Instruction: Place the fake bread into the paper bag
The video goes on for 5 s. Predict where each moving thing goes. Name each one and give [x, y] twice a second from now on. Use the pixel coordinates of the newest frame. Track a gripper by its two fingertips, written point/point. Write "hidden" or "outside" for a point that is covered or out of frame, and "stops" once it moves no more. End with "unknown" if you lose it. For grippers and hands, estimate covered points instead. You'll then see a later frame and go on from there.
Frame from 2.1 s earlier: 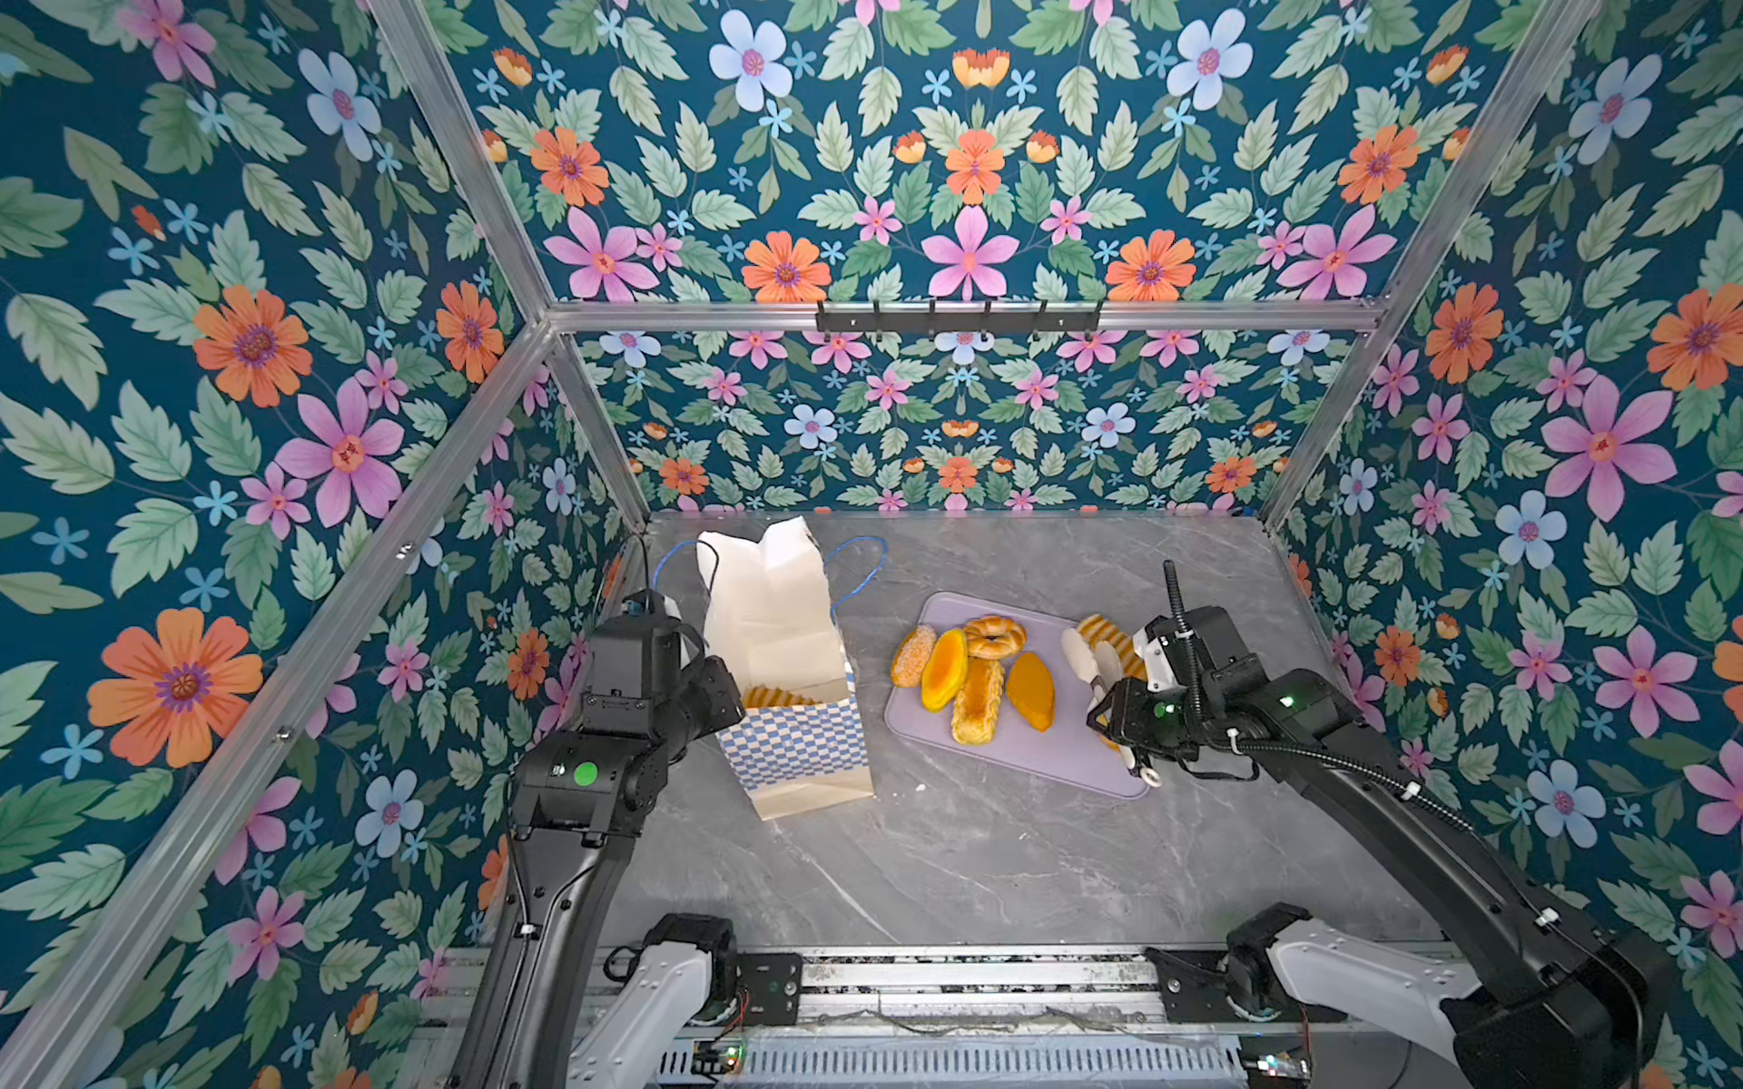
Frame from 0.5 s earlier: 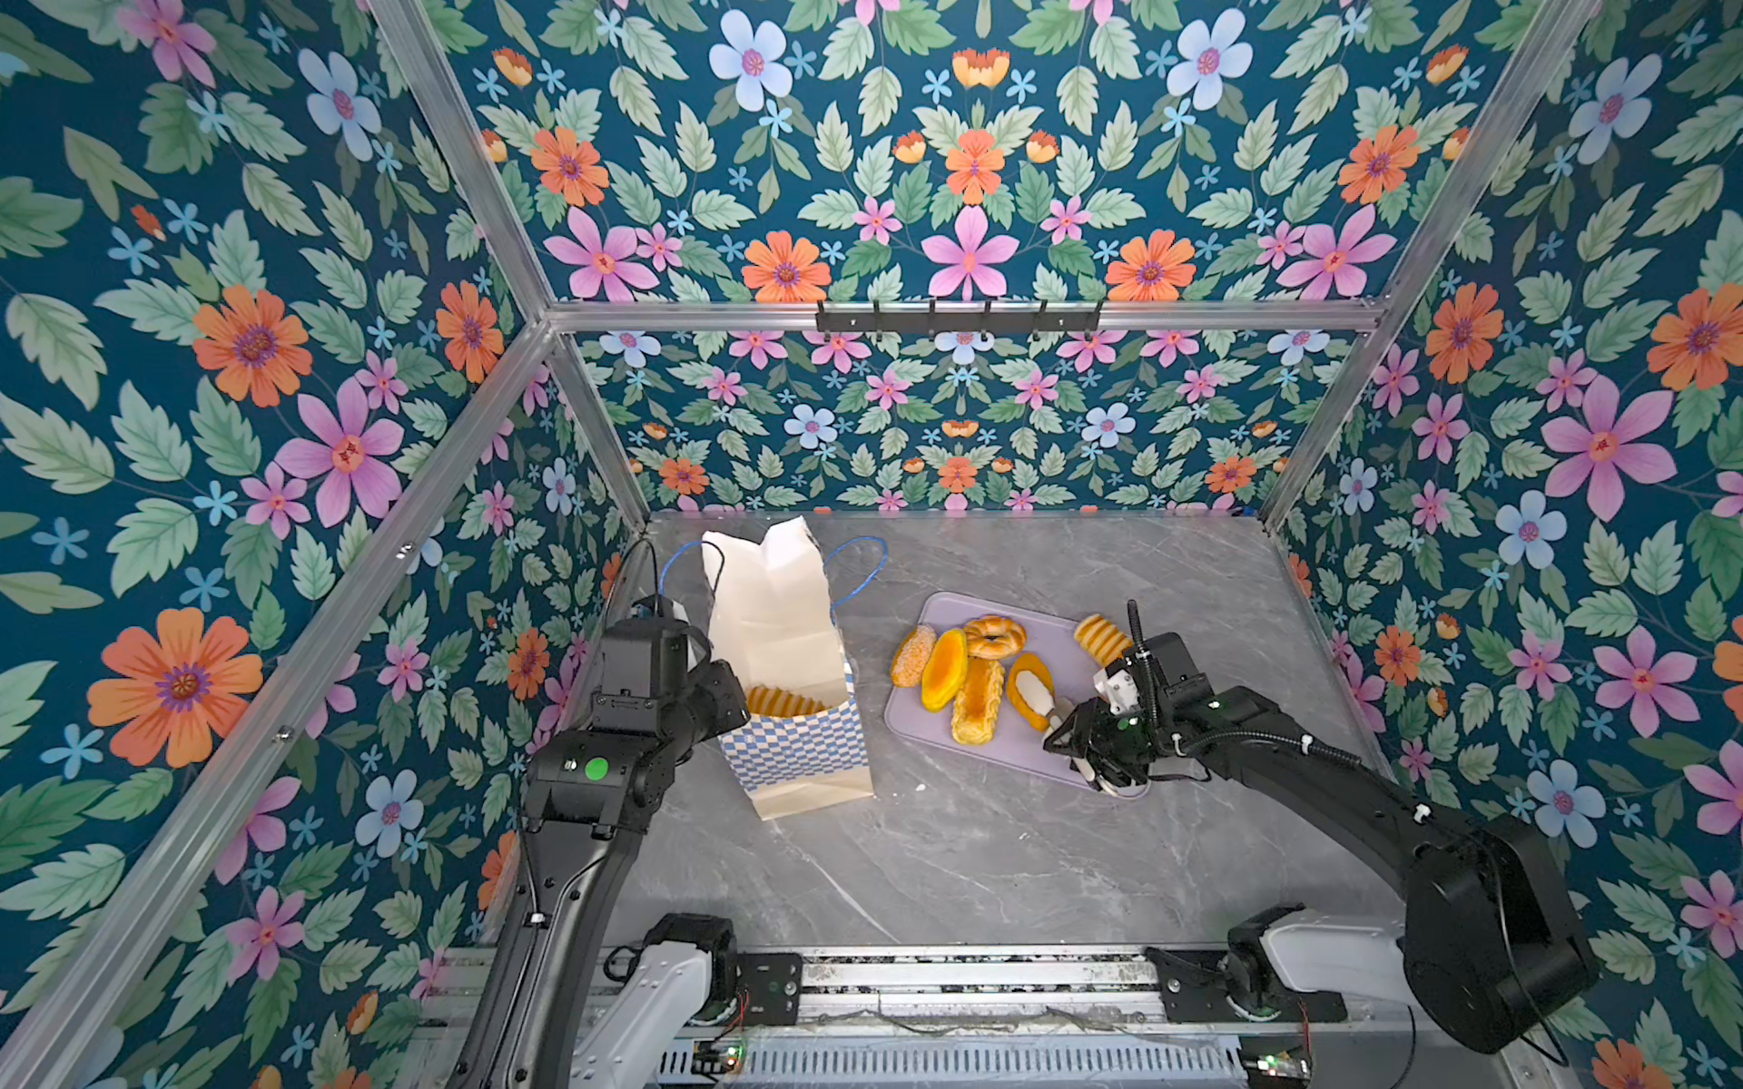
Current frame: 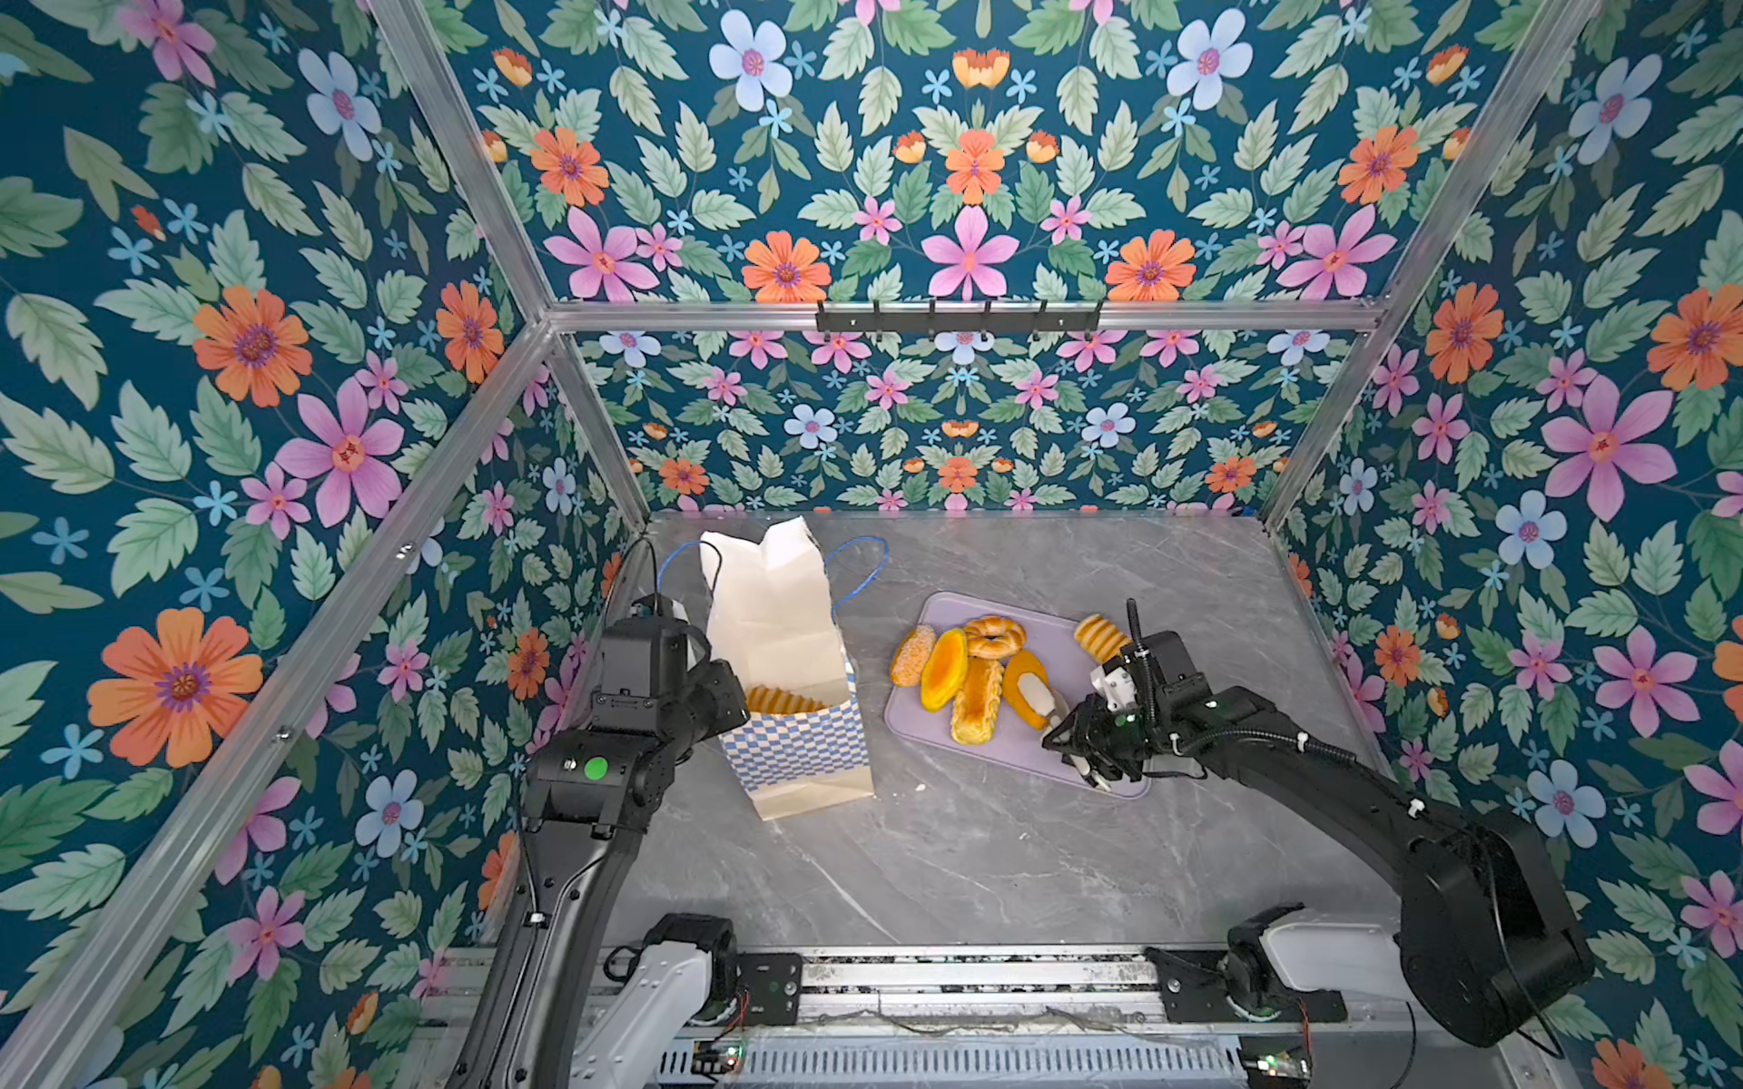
orange oval bread: [1029, 689] [1040, 678] [1051, 630] [1036, 577] [989, 536] [910, 527] [837, 536] [783, 553] [761, 581] [775, 606] hidden
robot's right gripper: [1044, 745]/[1059, 757] [1061, 743]/[1074, 754] [1084, 709]/[1098, 718] [1070, 669]/[1085, 675] [1037, 642]/[1051, 645] [971, 636]/[986, 636] [905, 642]/[923, 640] [848, 640]/[866, 636] [825, 663]/[844, 658] [837, 686]/[860, 678] [831, 687]/[865, 674]

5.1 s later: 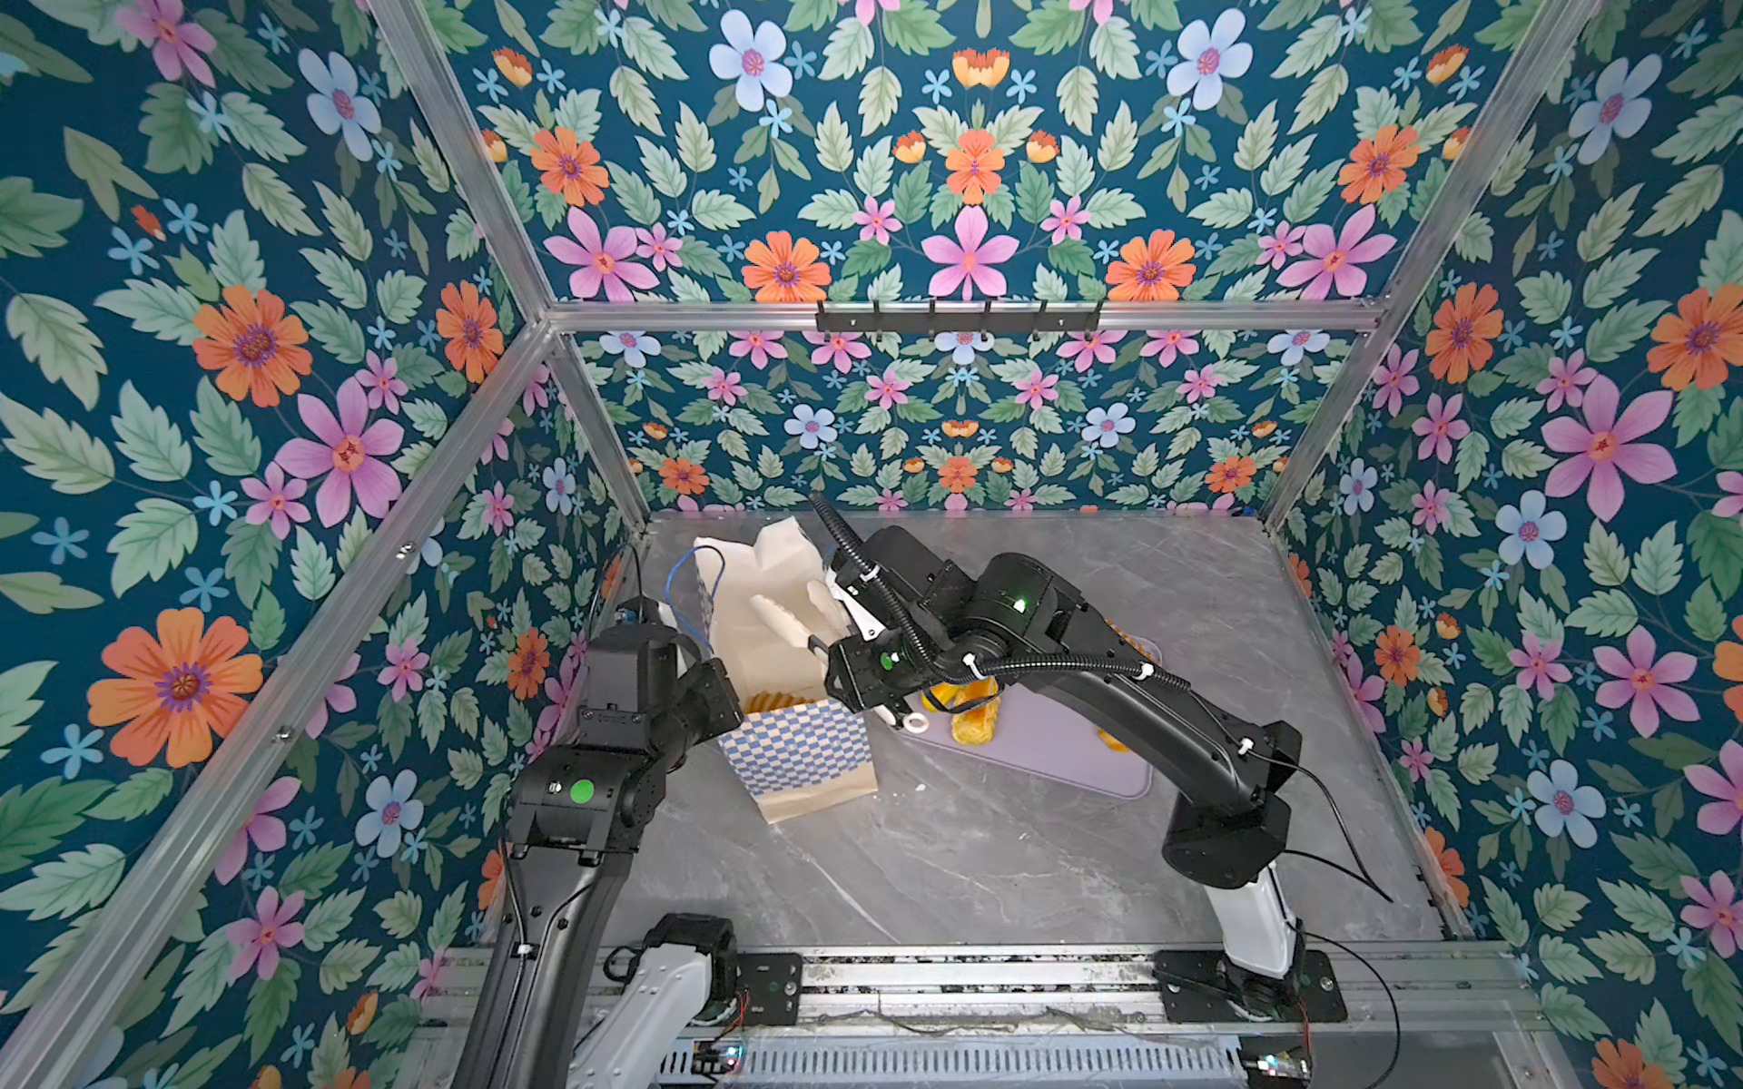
robot's right gripper: [831, 686]/[865, 674] [841, 665]/[874, 653] [900, 638]/[933, 626] [1017, 623]/[1048, 622] [1066, 663]/[1090, 675] [1052, 680]/[1072, 696] [1032, 677]/[1053, 696] [1015, 673]/[1034, 693] [1008, 670]/[1022, 686] stops

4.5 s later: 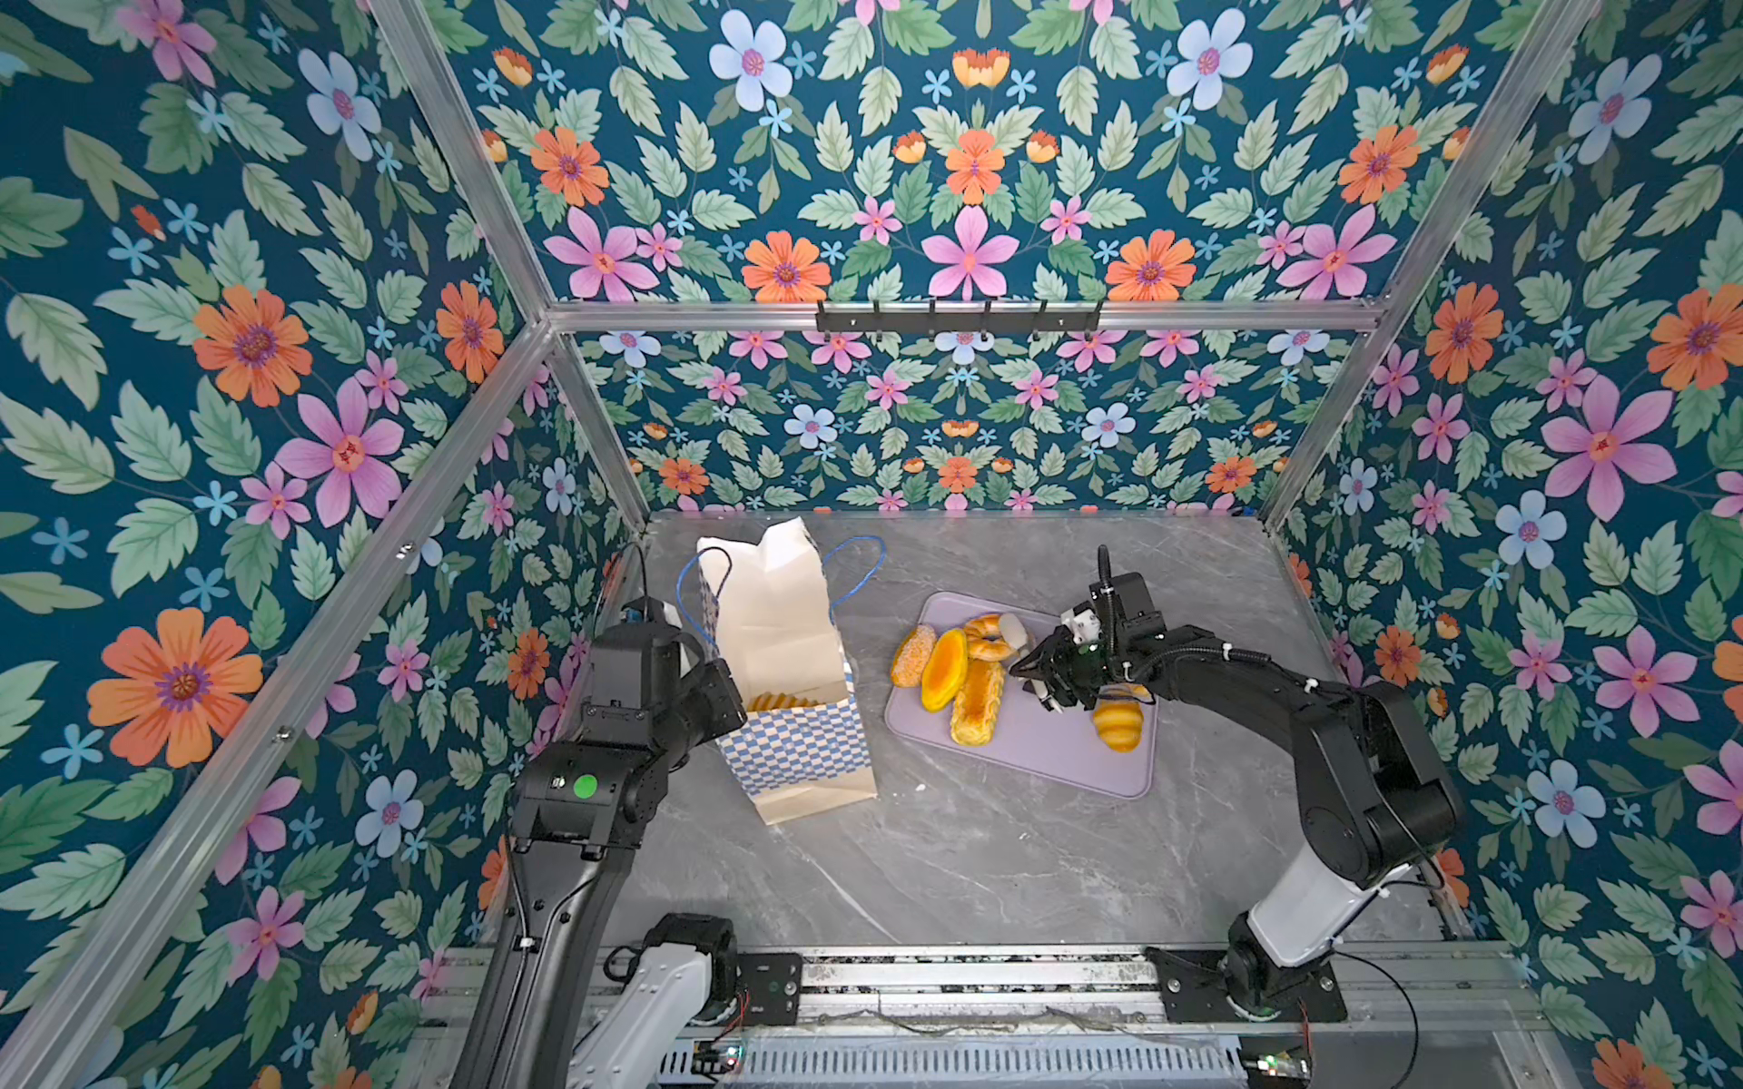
ring-shaped bread: [991, 637] [1006, 621] [1020, 604] [1032, 579] [1044, 543] [1038, 511] [990, 499] [918, 512] [850, 551] [782, 591] [788, 626]
robot's right gripper: [1012, 671]/[1023, 684] [1021, 664]/[1031, 676] [1042, 653]/[1053, 665] [1061, 635]/[1074, 645] [1077, 604]/[1089, 615] [1078, 582]/[1090, 592] [1048, 577]/[1059, 585] [970, 596]/[985, 598] [885, 626]/[903, 621] [851, 653]/[871, 645] [844, 679]/[865, 669]

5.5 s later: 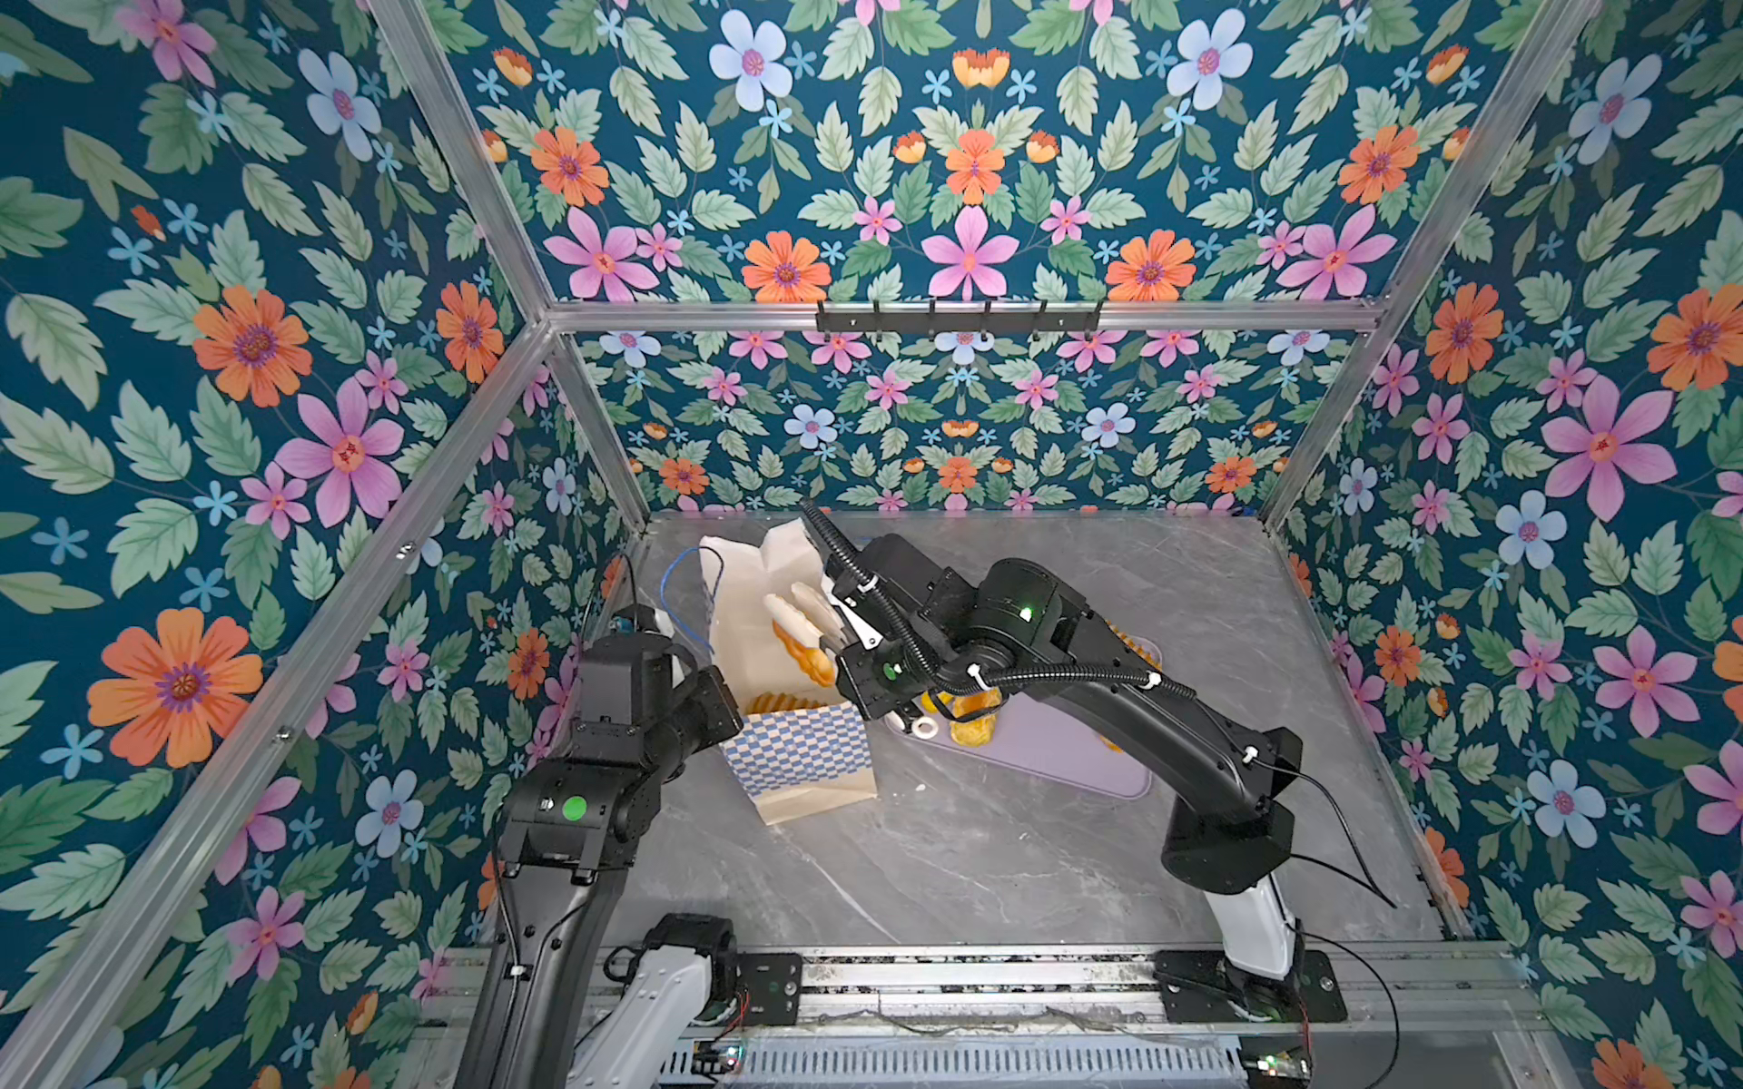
ring-shaped bread: [806, 651] [810, 678] [812, 694] stops
robot's right gripper: [842, 686]/[866, 673] [840, 687]/[870, 671] [856, 671]/[887, 655] [932, 649]/[965, 633] [1030, 665]/[1059, 663] [1035, 700]/[1064, 703] [1010, 694]/[1039, 694] [1003, 696]/[1031, 697] [988, 697]/[1016, 698] stops

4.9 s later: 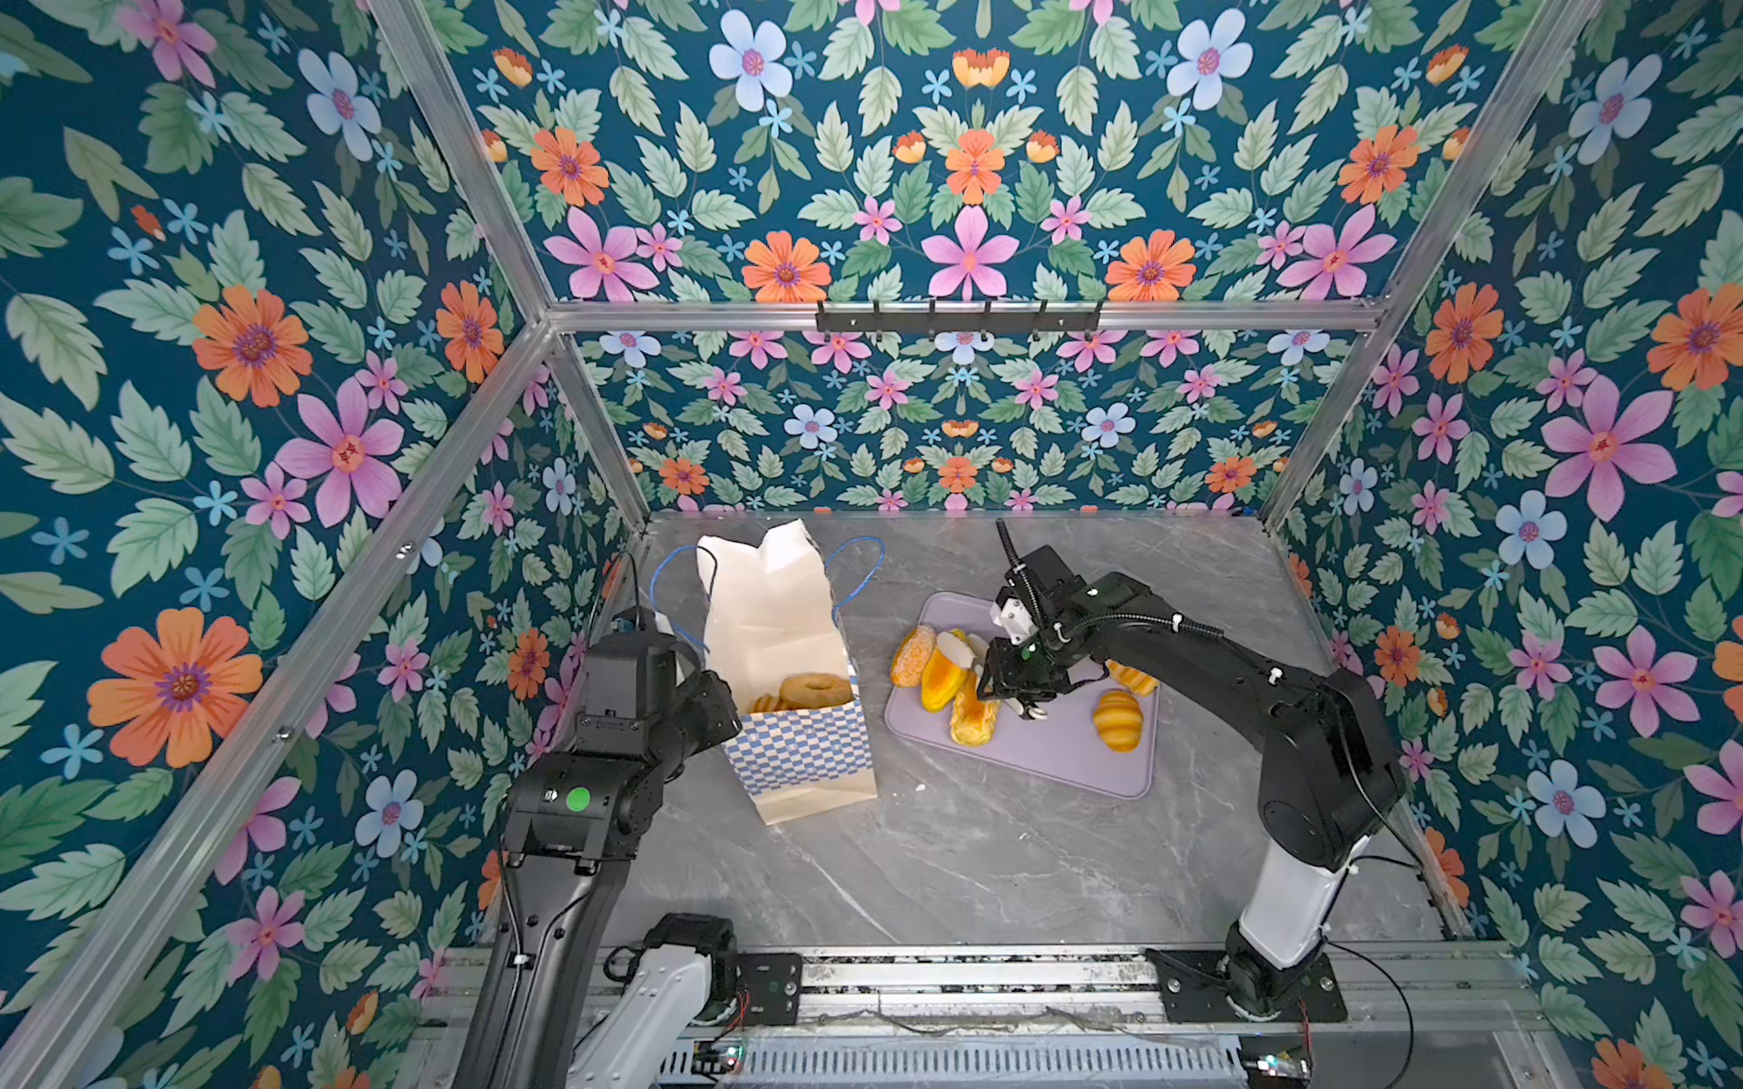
yellow oval bread: [945, 670] [953, 659] [967, 638] [978, 615] [993, 595] [1019, 564] [1042, 532] [1044, 502] [1021, 474] [966, 471] [896, 485]
robot's right gripper: [981, 695]/[1002, 697] [994, 691]/[1011, 692] [1007, 678]/[1024, 680] [1021, 660]/[1039, 661] [1039, 648]/[1058, 650] [1060, 629]/[1079, 631] [1088, 609]/[1107, 611] [1097, 589]/[1116, 591] [1077, 564]/[1093, 566] [1044, 552]/[1055, 555] [973, 572]/[984, 573]

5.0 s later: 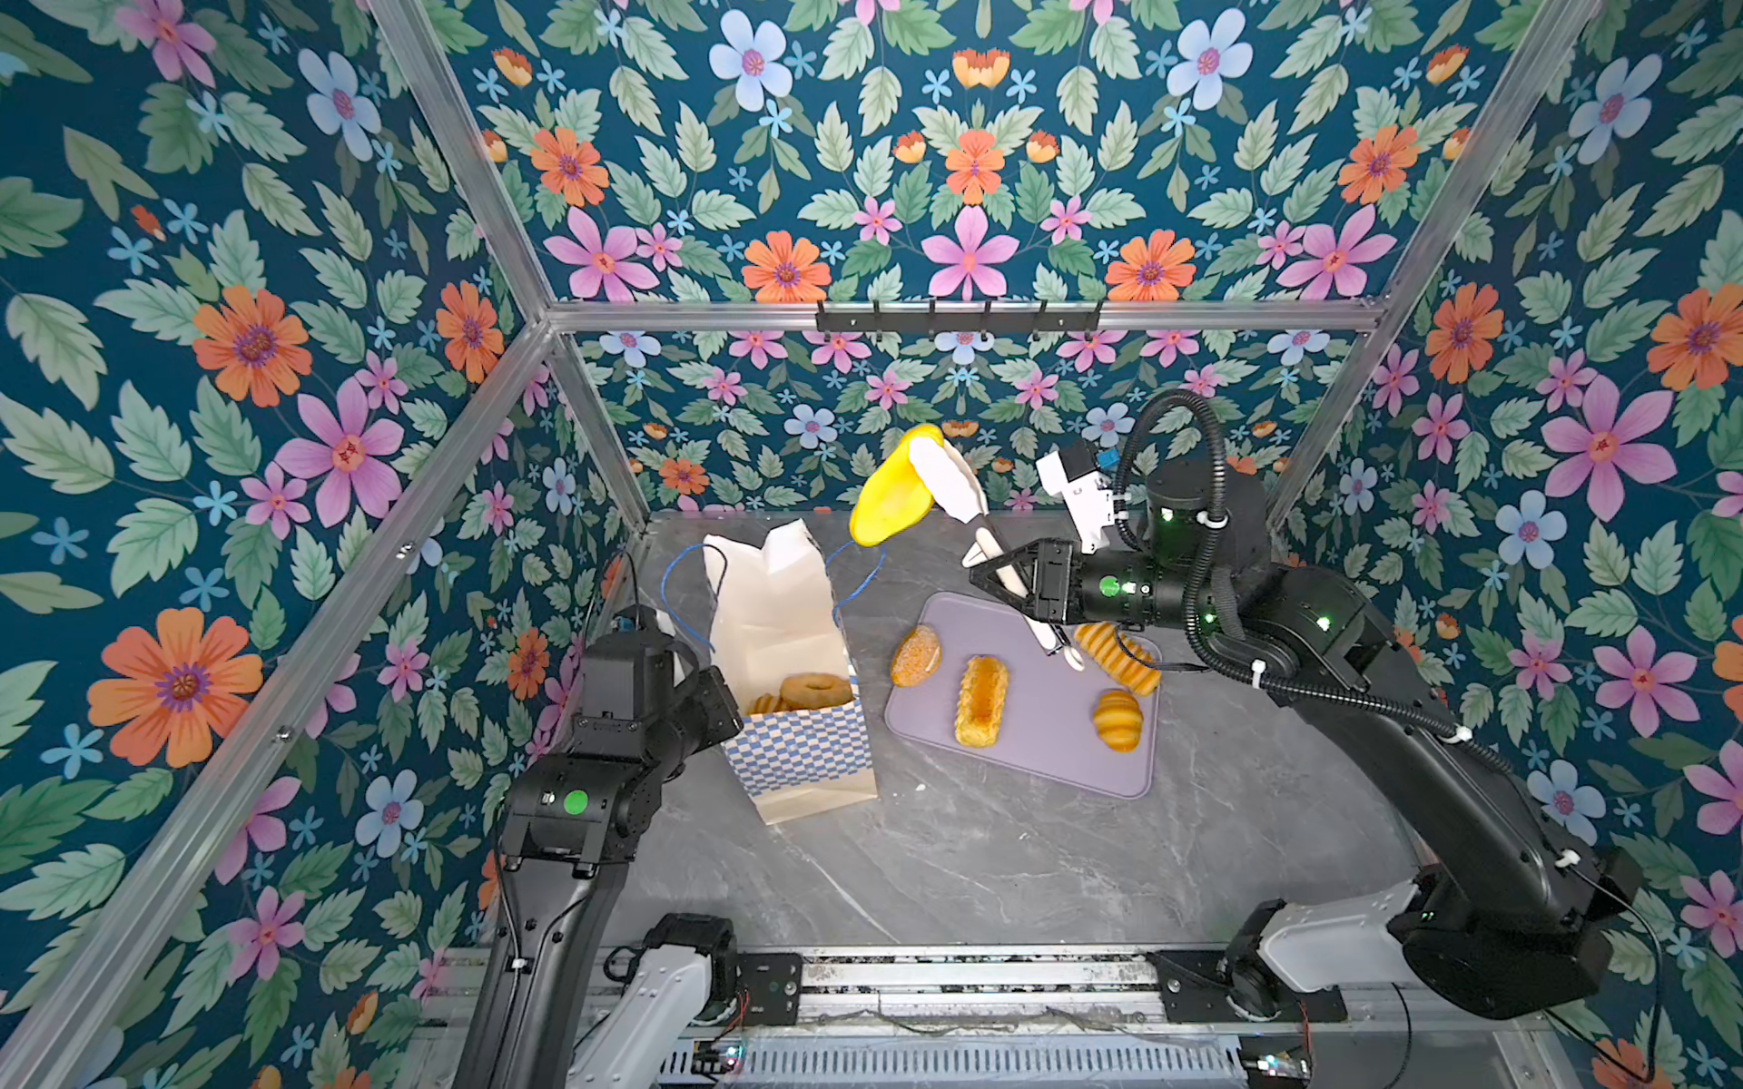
yellow oval bread: [896, 485] [838, 521] [779, 558] [776, 602] [779, 637] [765, 680] [760, 697] stops
robot's right gripper: [973, 572]/[984, 573] [918, 592]/[931, 591] [858, 626]/[874, 620] [847, 657]/[863, 648] [844, 685]/[866, 671] [845, 685]/[874, 668] [902, 657]/[932, 641] [1018, 672]/[1048, 669] [1035, 723]/[1065, 726] [1033, 741]/[1061, 747] [1017, 750]/[1045, 756]

